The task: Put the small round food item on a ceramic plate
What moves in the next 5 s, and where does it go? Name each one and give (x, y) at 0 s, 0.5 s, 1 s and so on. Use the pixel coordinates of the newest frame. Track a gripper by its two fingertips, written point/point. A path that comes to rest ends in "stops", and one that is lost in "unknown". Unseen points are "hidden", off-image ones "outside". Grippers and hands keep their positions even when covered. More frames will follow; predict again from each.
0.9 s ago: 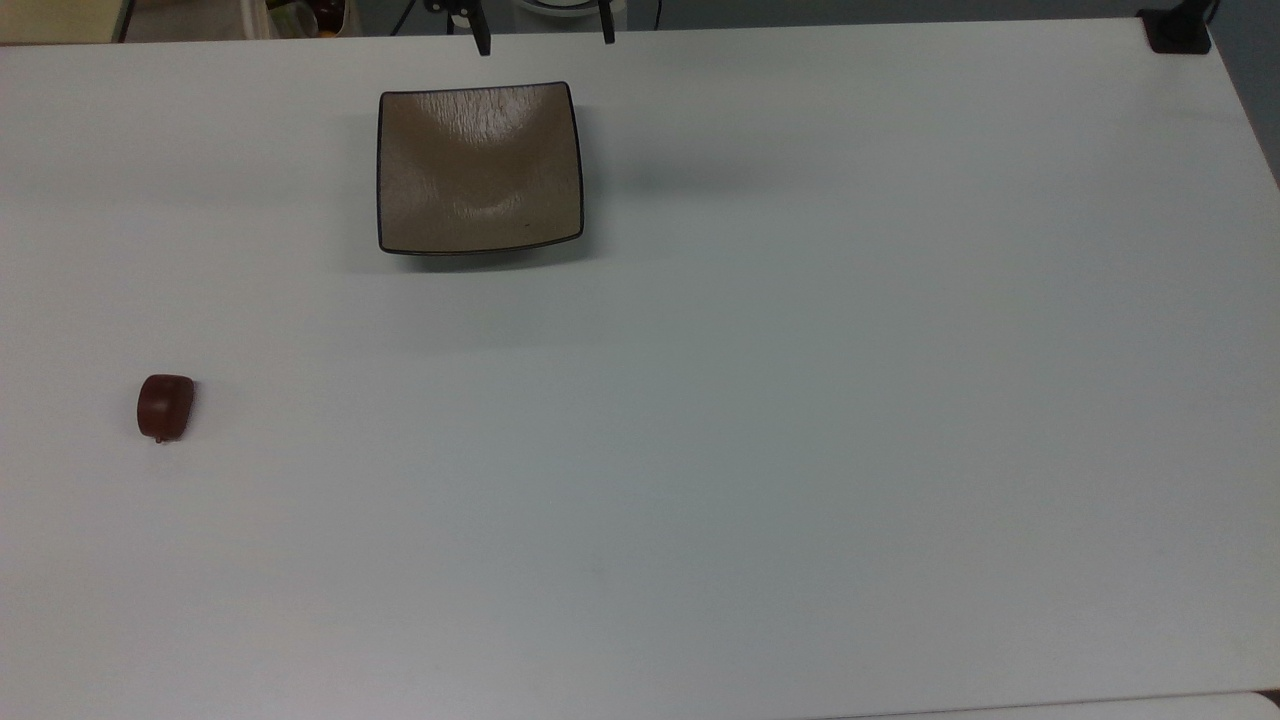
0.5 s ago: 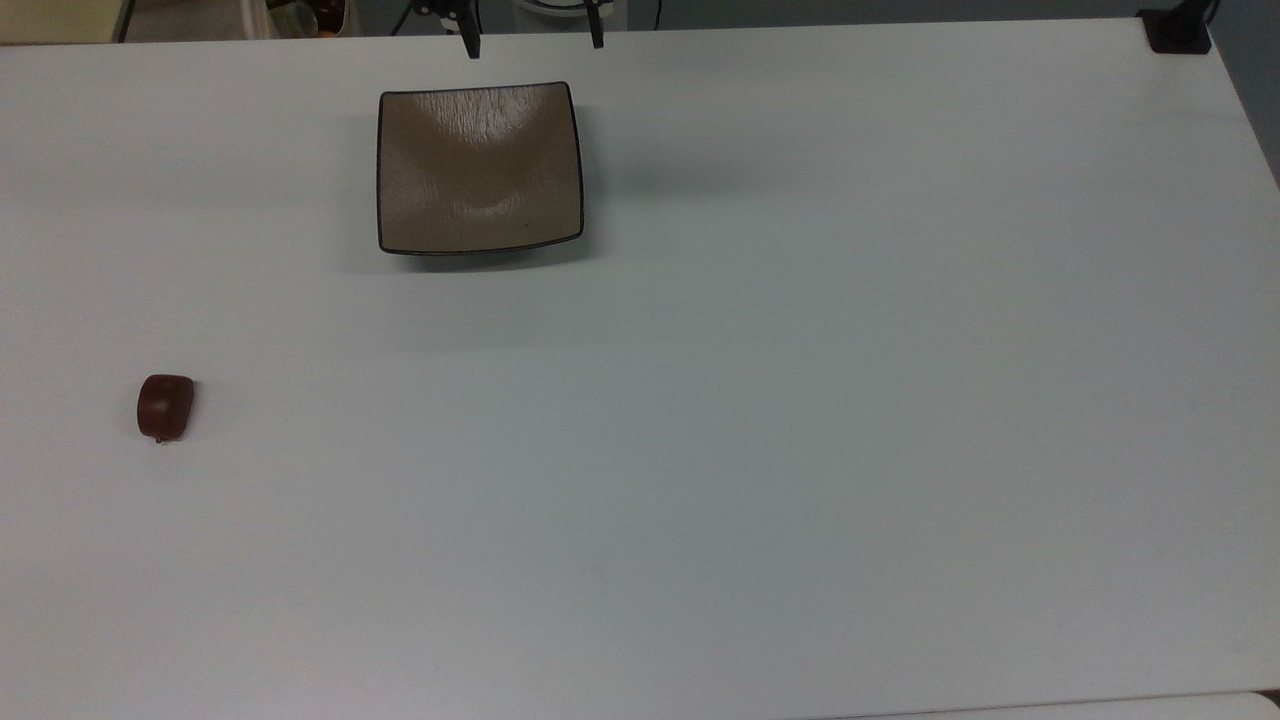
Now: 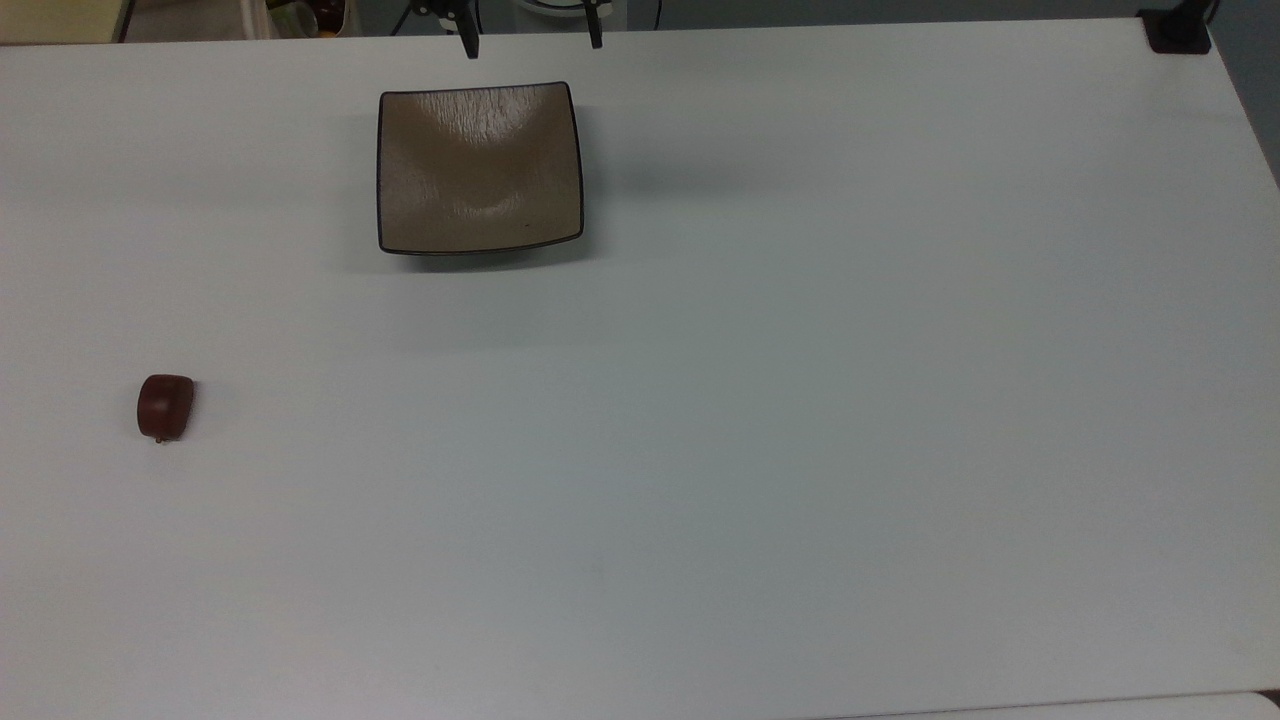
gripper: (478, 48)/(591, 38) (471, 67)/(582, 59) (350, 160)/(454, 171) (211, 231)/(311, 259) (129, 315)/(219, 352) (85, 339)/(173, 373) (92, 367)/(177, 398) (108, 381)/(196, 403) (118, 389)/(200, 405) (135, 403)/(183, 412) (155, 408)/(169, 410)

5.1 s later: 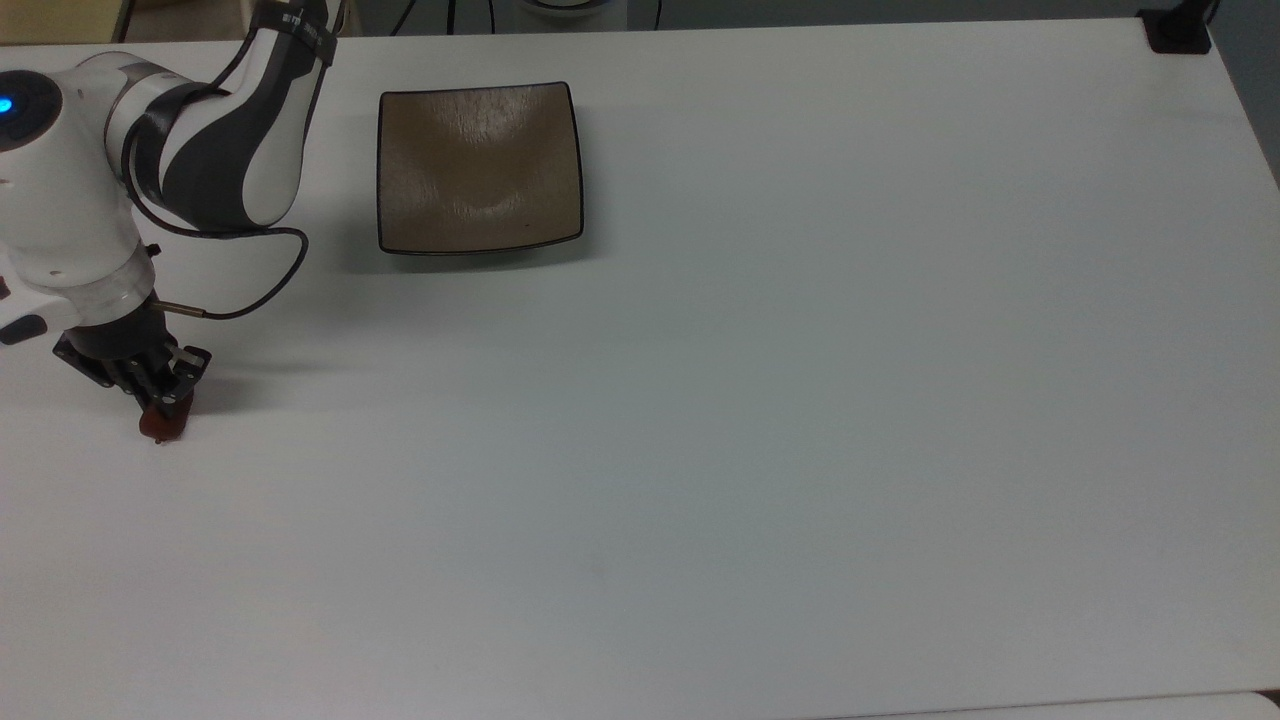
small dark red food item: (166, 408) (148, 386) (207, 269) (353, 156) (455, 134) (496, 142) (489, 171) stops
gripper: (155, 408)/(169, 410) (130, 388)/(144, 391) (194, 265)/(209, 266) (344, 147)/(359, 145) (461, 121)/(475, 118) (484, 142)/(497, 138) (477, 174)/(490, 171) (472, 187)/(494, 182) (433, 174)/(518, 161) (448, 121)/(547, 107) (477, 38)/(590, 24)

